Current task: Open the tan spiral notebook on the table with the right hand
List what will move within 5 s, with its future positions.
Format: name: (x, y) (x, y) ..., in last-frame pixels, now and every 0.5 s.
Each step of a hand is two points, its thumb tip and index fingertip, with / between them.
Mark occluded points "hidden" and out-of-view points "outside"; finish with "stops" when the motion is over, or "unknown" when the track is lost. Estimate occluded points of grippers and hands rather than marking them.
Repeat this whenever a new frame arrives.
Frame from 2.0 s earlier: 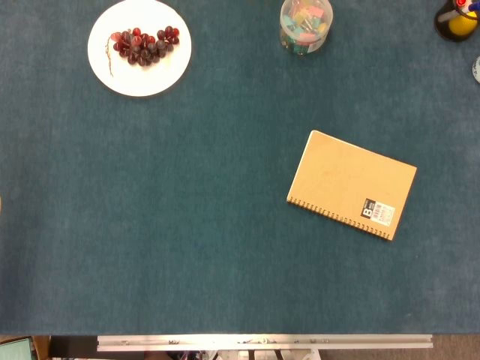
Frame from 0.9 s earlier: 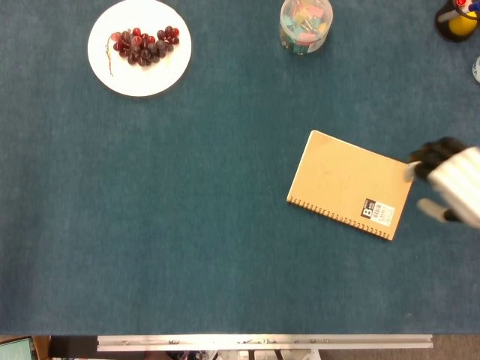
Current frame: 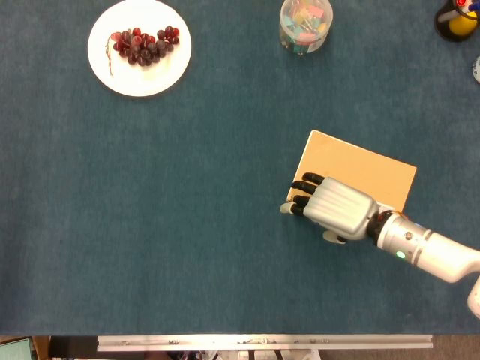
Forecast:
tan spiral notebook: (352, 184) (360, 176) (365, 173) (365, 173) (365, 173) (349, 163) (335, 155) (335, 155) (335, 155) (335, 155) (352, 152)
five-fingered robot hand: (325, 235)/(282, 210) (326, 219)/(286, 193) (367, 202)/(319, 158) (404, 215)/(354, 170) (405, 217)/(355, 175) (369, 215)/(318, 174) (325, 216)/(275, 173) (323, 189)/(280, 131) (295, 178)/(254, 120) (299, 173)/(263, 114) (326, 168)/(290, 106)

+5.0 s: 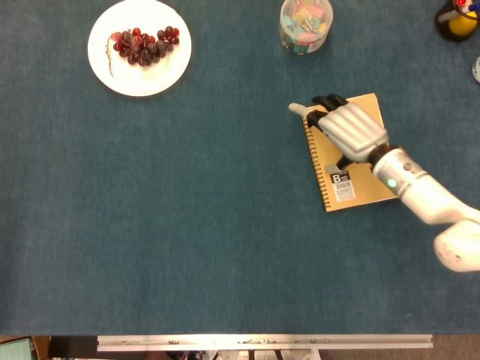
tan spiral notebook: (352, 152) (352, 152) (352, 152) (347, 155) (329, 159) (329, 159) (327, 157) (320, 154) (318, 154) (316, 153) (303, 148)
five-fingered robot hand: (326, 168)/(290, 106) (392, 174)/(353, 118) (415, 172)/(376, 120) (391, 185)/(345, 139) (361, 200)/(313, 157) (376, 184)/(347, 157) (360, 179)/(331, 155) (354, 176)/(332, 155) (355, 174)/(334, 155) (349, 171)/(329, 155) (336, 165)/(319, 152)

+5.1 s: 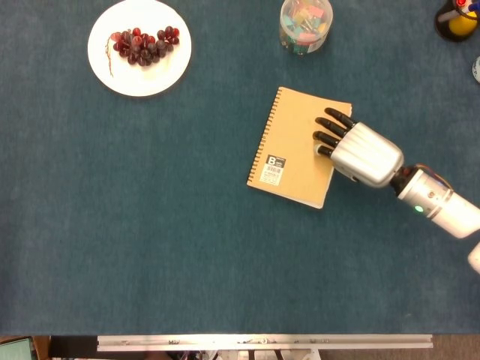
tan spiral notebook: (300, 146) (290, 142) (308, 148) (354, 165) (355, 169) (329, 167) (322, 168) stops
five-fingered robot hand: (334, 164)/(317, 151) (320, 156)/(310, 144) (341, 156)/(330, 145) (374, 166)/(365, 156) (331, 168)/(320, 160) (276, 166)/(255, 154) (290, 164)/(241, 128) (316, 155)/(271, 108) (346, 166)/(299, 121) (304, 167)/(254, 127) (294, 161)/(245, 120)

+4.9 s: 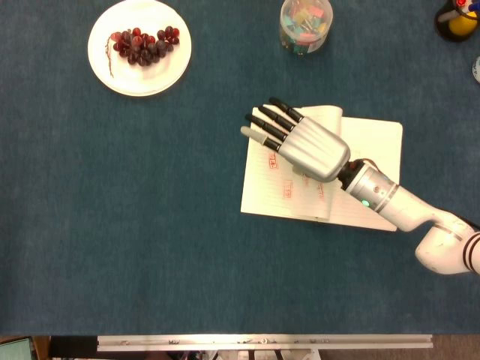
five-fingered robot hand: (293, 167)/(242, 130) (300, 133)/(257, 82) (332, 125)/(292, 69) (369, 134)/(330, 79) (358, 148)/(313, 99) (312, 154)/(261, 113) (289, 166)/(236, 131) (297, 183)/(244, 149) (299, 186)/(246, 150) (298, 170)/(247, 133) (323, 143)/(278, 98)

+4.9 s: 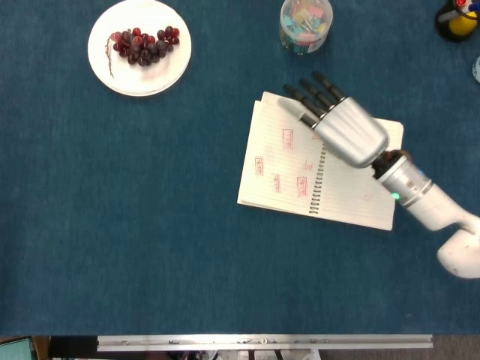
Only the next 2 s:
five-fingered robot hand: (324, 146)/(279, 101) (317, 133)/(275, 85) (301, 133)/(257, 86) (396, 139)/(366, 76) (453, 143)/(431, 70)

